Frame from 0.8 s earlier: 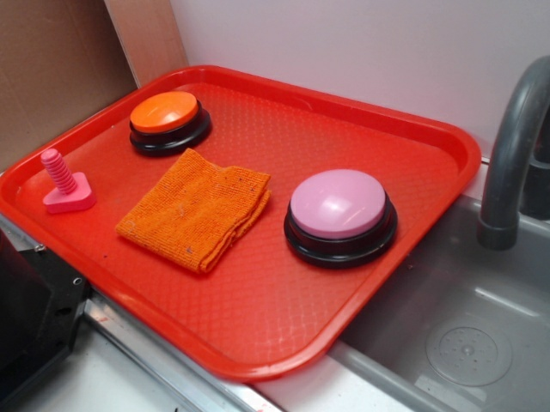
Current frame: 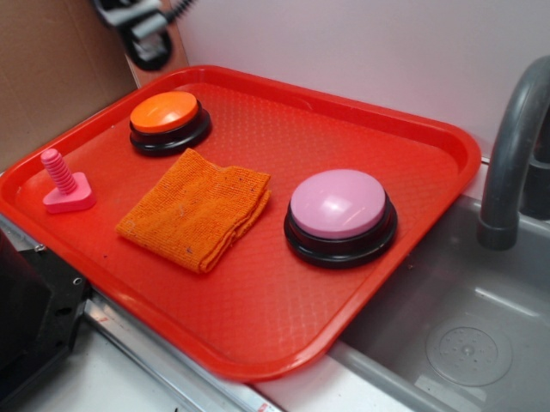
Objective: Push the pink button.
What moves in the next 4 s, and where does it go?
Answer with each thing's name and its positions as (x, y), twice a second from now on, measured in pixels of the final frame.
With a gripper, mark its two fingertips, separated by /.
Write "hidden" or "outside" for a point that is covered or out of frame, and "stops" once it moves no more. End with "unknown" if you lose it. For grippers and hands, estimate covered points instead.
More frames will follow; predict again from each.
robot's right gripper: (129, 32)/(156, 57) (236, 124)/(261, 158) (262, 153)/(277, 190) (298, 140)/(313, 181) (332, 164)/(343, 210) (342, 168)/(353, 217) (323, 162)/(333, 210) (305, 115)/(317, 161) (287, 89)/(299, 133)

